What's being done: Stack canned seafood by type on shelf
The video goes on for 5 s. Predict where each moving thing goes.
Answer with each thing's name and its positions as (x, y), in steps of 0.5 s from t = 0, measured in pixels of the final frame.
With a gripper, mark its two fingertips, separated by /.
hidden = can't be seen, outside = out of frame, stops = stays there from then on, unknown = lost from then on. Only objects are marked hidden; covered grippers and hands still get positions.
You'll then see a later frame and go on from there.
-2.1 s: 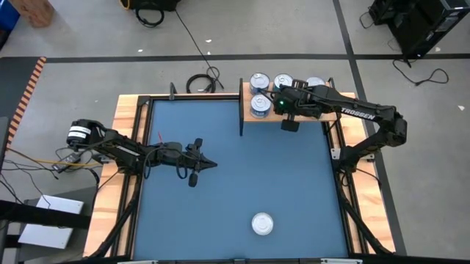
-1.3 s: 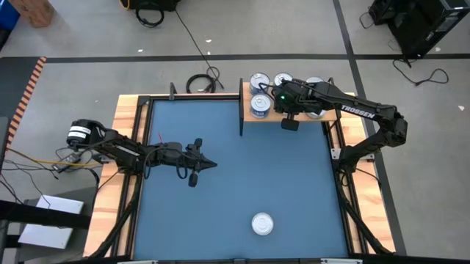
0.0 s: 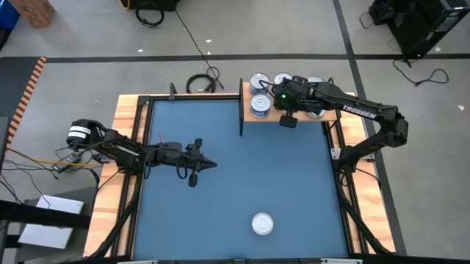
robot's left gripper: (217, 166)/(217, 166) (217, 166)/(217, 166) (217, 166)/(217, 166) (217, 166)/(217, 166) (217, 166)/(217, 166) (217, 168)/(217, 168) (217, 174)/(217, 174) (220, 179)/(220, 179) stops
robot's right gripper: (285, 103)/(285, 101) (282, 100)/(282, 99) (285, 103)/(285, 102) (282, 105)/(282, 105) (281, 103)/(281, 102) (282, 121)/(282, 121) (271, 178)/(271, 178) (261, 215)/(261, 214) (257, 202)/(257, 202) (259, 215)/(259, 215) (266, 217)/(266, 217)

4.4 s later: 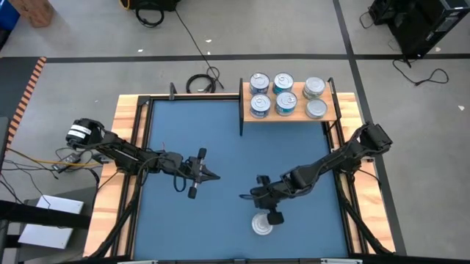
short silver can: (262, 224) (262, 224) (262, 224) (257, 211) (252, 199) (252, 192) (251, 191) (245, 191) (243, 191) (241, 189) (240, 188)
robot's right gripper: (256, 207)/(256, 207) (265, 218)/(265, 218) (261, 211)/(261, 210) (264, 224)/(264, 224) (254, 203)/(254, 203) (252, 189)/(252, 188) (263, 194)/(263, 193) (253, 192)/(253, 192) (257, 199)/(257, 199) (250, 196)/(250, 196) (254, 195)/(254, 194)

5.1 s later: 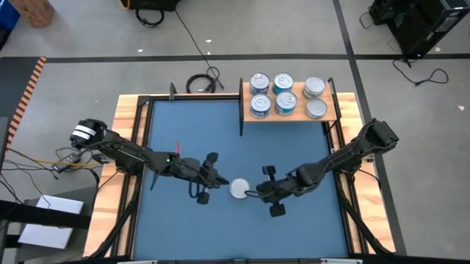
short silver can: (239, 188) (239, 188) (239, 175) (237, 166) (237, 165) (237, 164) (236, 165) (236, 172) stops
robot's left gripper: (228, 183)/(228, 183) (238, 190)/(238, 190) (241, 174)/(241, 174) (235, 174)/(234, 175) (235, 172)/(234, 176) (235, 172)/(235, 173) (235, 174)/(235, 174) (235, 180)/(235, 180) stops
robot's right gripper: (258, 194)/(258, 194) (260, 195)/(260, 195) (261, 195)/(260, 195) (261, 196)/(261, 195) (260, 196)/(260, 196) (260, 196)/(259, 196) (259, 197)/(259, 195) (258, 195)/(258, 187) stops

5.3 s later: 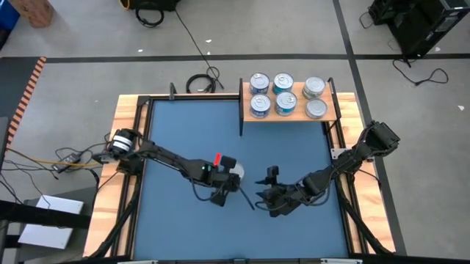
short silver can: (234, 172) (235, 174) (236, 173) (236, 175) (238, 182) (239, 188) (239, 188) (239, 188) (240, 188) (237, 180) (237, 180)
robot's left gripper: (233, 181)/(233, 181) (236, 179)/(236, 179) (237, 177)/(237, 177) (238, 176)/(238, 176) (238, 174)/(238, 174) (237, 174)/(237, 174) (231, 191)/(231, 192) (231, 190)/(228, 194) (232, 188)/(230, 191) (232, 189)/(232, 189) (233, 186)/(233, 186)
robot's right gripper: (257, 193)/(256, 183) (255, 192)/(254, 179) (254, 185)/(253, 172) (254, 185)/(254, 172) (249, 186)/(250, 172) (250, 188)/(250, 174) (252, 195)/(251, 184) stops

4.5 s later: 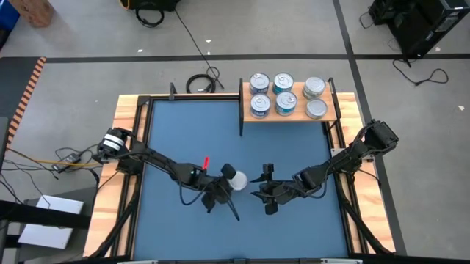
short silver can: (237, 180) (237, 180) (238, 177) (238, 175) (239, 176) (240, 175) (241, 170) (243, 162) (245, 158) stops
robot's left gripper: (232, 189)/(232, 189) (233, 186)/(233, 186) (234, 183)/(231, 188) (234, 180)/(234, 181) (239, 181)/(239, 181) (241, 180)/(241, 180) (241, 180)/(241, 180) (241, 185)/(241, 186) (241, 170)/(241, 170) (239, 161)/(238, 165) (239, 160)/(238, 164)
robot's right gripper: (251, 193)/(250, 182) (254, 194)/(253, 182) (253, 194)/(252, 182) (253, 194)/(252, 182) (254, 192)/(253, 178) (247, 186)/(248, 174) (241, 184)/(242, 174) (241, 178)/(241, 178) (249, 181)/(249, 177) (255, 179)/(256, 174) (255, 180)/(255, 175)

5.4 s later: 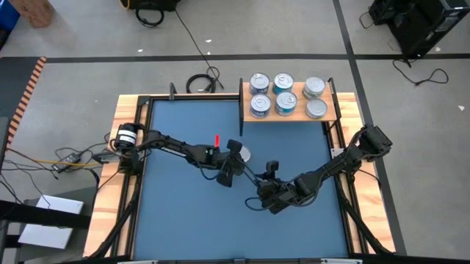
short silver can: (241, 155) (243, 160) (245, 164) (246, 164) (246, 164) (246, 164) (256, 156) (276, 139) (293, 121) (306, 111) (316, 108)
robot's left gripper: (240, 163)/(240, 163) (245, 169)/(245, 169) (246, 170)/(246, 170) (247, 171)/(247, 171) (249, 171)/(248, 172) (247, 165)/(247, 167) (235, 159)/(235, 159) (232, 157)/(232, 158) stops
robot's right gripper: (255, 180)/(255, 175) (255, 182)/(255, 173) (250, 178)/(251, 166) (248, 173)/(249, 164) (248, 170)/(248, 166) (248, 173)/(248, 169) (256, 169)/(256, 163) (279, 149)/(279, 143) (291, 133)/(293, 127) (304, 119)/(307, 113) (316, 116)/(318, 111)

